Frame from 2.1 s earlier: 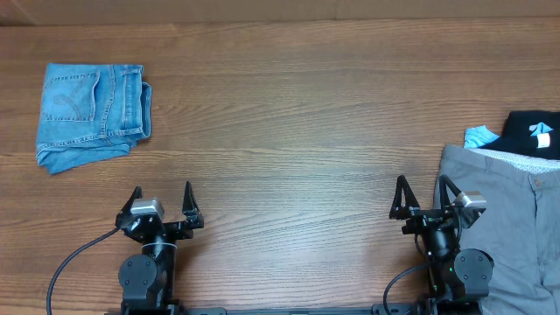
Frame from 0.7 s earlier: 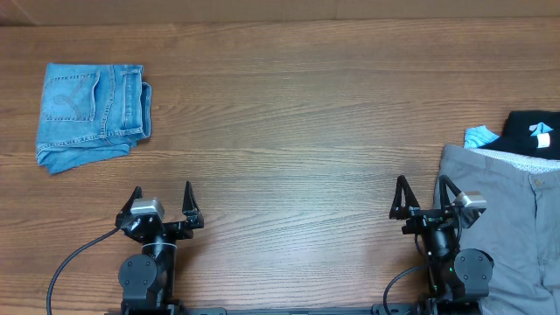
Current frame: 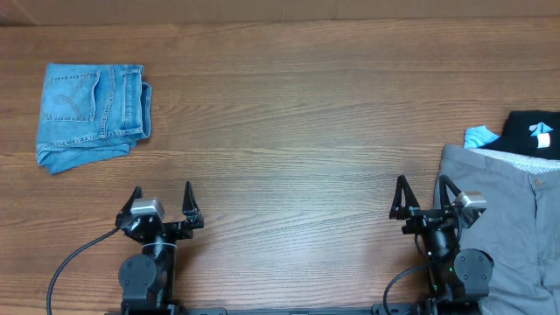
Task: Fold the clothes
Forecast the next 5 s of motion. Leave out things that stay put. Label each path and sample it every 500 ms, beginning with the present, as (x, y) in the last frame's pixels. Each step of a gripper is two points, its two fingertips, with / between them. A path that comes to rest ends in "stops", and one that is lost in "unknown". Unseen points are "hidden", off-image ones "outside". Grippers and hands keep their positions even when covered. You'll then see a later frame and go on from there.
robot's left gripper: (141, 188)/(188, 183) (150, 186)/(195, 184) (147, 175)/(198, 183) (139, 156)/(192, 154) (162, 156)/(209, 153) stops
robot's right gripper: (400, 178)/(440, 177) (395, 179)/(435, 176) (387, 185)/(424, 171) (389, 145)/(428, 149) (384, 131)/(423, 145) (431, 135)/(462, 164) (441, 149)/(470, 177) (438, 155)/(461, 173) (452, 168)/(457, 172) (455, 163)/(456, 163) (479, 163)/(479, 163)

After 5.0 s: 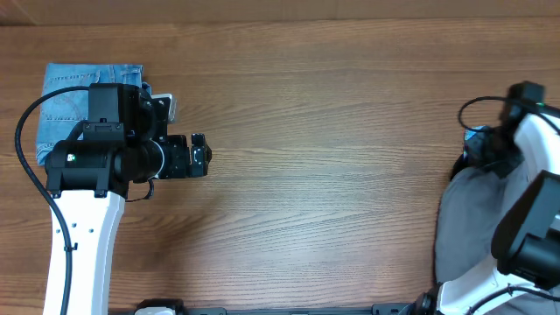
gray shorts: (521, 238) (521, 219) (501, 188) (388, 177) (367, 179) (367, 179) (367, 179) (335, 169) (305, 158) (283, 145) (260, 132)
robot's left gripper: (164, 158)/(210, 154) (164, 156)/(210, 153) (162, 153)/(209, 149) (103, 125)/(166, 120) (112, 118)/(174, 116) (237, 99)/(279, 109) (297, 86)/(324, 101) (311, 104)/(312, 105) (195, 81)/(195, 81) (163, 21)/(178, 20) (79, 17)/(122, 17)
robot's right gripper: (477, 165)/(477, 165) (502, 125)/(502, 125) (483, 55)/(483, 55) (269, 90)/(295, 87) (328, 62)/(364, 67) (389, 59)/(434, 71) (387, 80)/(432, 92) (391, 92)/(431, 103) (394, 96)/(431, 107) (365, 125)/(404, 137) (353, 166)/(378, 175)

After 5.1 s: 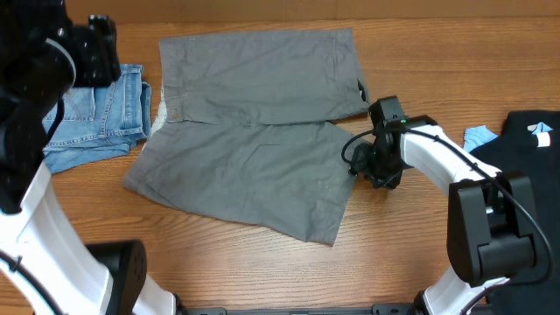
gray shorts: (255, 129) (255, 129) (255, 129) (255, 129) (279, 134) (285, 136) stops
robot's left gripper: (69, 30)/(116, 30) (78, 62)/(126, 61) (50, 91)/(117, 88) (90, 161)/(152, 153) (114, 177)/(167, 169) (132, 215)/(179, 206) (153, 235)/(178, 219) (160, 215)/(181, 201) (170, 219)/(182, 209) (180, 216)/(180, 215) (180, 217)/(180, 216)
robot's right gripper: (352, 173)/(374, 181) (373, 178)/(373, 178) (362, 171)/(377, 180) (339, 181)/(348, 185) (385, 182)/(386, 183) (408, 166)/(435, 187) (399, 181)/(426, 204) (399, 180)/(425, 203) (399, 180)/(425, 203) (401, 181)/(428, 203) (389, 231)/(405, 250)

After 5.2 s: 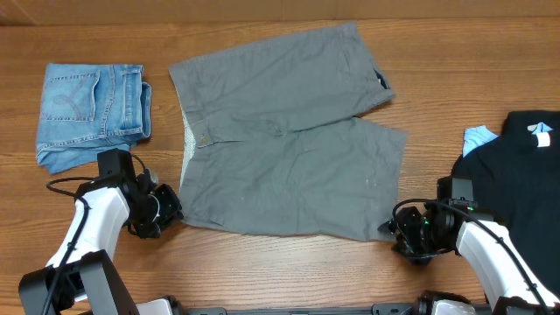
gray shorts: (287, 136) (287, 137) (287, 137) (286, 141) (285, 145) (287, 152) (284, 140) (268, 137) (266, 137) (270, 146) (285, 158)
robot's left gripper: (180, 217)/(180, 217) (179, 216)/(179, 216) (179, 216)/(179, 216) (175, 216)/(175, 216) (166, 213)/(166, 213) (163, 224)/(164, 224) (155, 165)/(155, 165) (140, 148)/(146, 144) (143, 158)/(165, 145) (122, 131)/(151, 120) (124, 135)/(152, 124)
robot's right gripper: (380, 229)/(393, 247) (377, 225)/(388, 245) (379, 224)/(387, 237) (388, 239)/(388, 239) (419, 205)/(419, 205) (443, 166)/(443, 166) (387, 81)/(387, 81) (369, 59)/(370, 60) (372, 113)/(398, 129) (366, 147)/(367, 147) (378, 175)/(404, 185)

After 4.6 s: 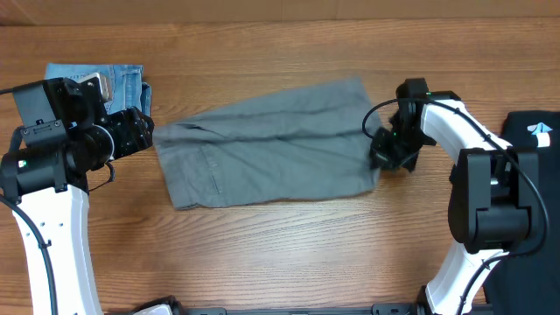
gray shorts: (273, 150) (288, 160) (288, 160) (289, 160) (290, 160) (291, 160) (292, 160) (304, 157) (306, 161) (309, 166) (311, 169)
robot's left gripper: (123, 133)/(152, 123) (123, 136)/(153, 124) (124, 138)/(154, 126) (124, 139)/(154, 127) (125, 142)/(155, 130) (128, 151)/(158, 138) (128, 151)/(159, 138) (133, 163)/(165, 149) (185, 176)/(208, 169) (191, 185)/(208, 180) (198, 182)/(210, 177)
robot's right gripper: (374, 168)/(375, 168) (389, 159)/(415, 173) (375, 163)/(385, 169) (365, 128)/(368, 130) (384, 112)/(398, 126) (377, 108)/(392, 115) (390, 106)/(390, 106) (404, 103)/(417, 116) (406, 169)/(421, 183) (415, 205)/(423, 213) (373, 171)/(373, 171)

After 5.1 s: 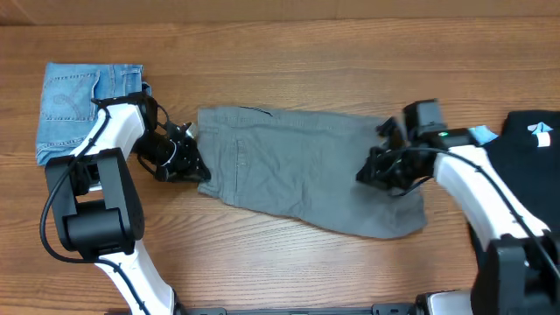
gray shorts: (312, 169) (311, 170) (312, 173) (310, 171) (310, 171) (310, 171) (313, 172) (302, 184) (233, 160) (234, 163) (242, 172)
robot's left gripper: (205, 179)/(210, 176) (233, 149)/(239, 148) (249, 192)/(251, 192) (230, 186)/(231, 186) (174, 155)/(213, 143) (189, 167)/(221, 155) (216, 159)/(230, 153) (220, 179)/(220, 179) (162, 108)/(162, 108) (252, 143)/(255, 143) (236, 159)/(267, 160)
robot's right gripper: (357, 179)/(358, 180) (357, 215)/(358, 215) (371, 218)/(371, 218) (393, 208)/(393, 208) (384, 172)/(386, 173) (378, 183)/(380, 184) (379, 182)/(379, 183) (379, 186)/(379, 186) (383, 180)/(383, 180) stops

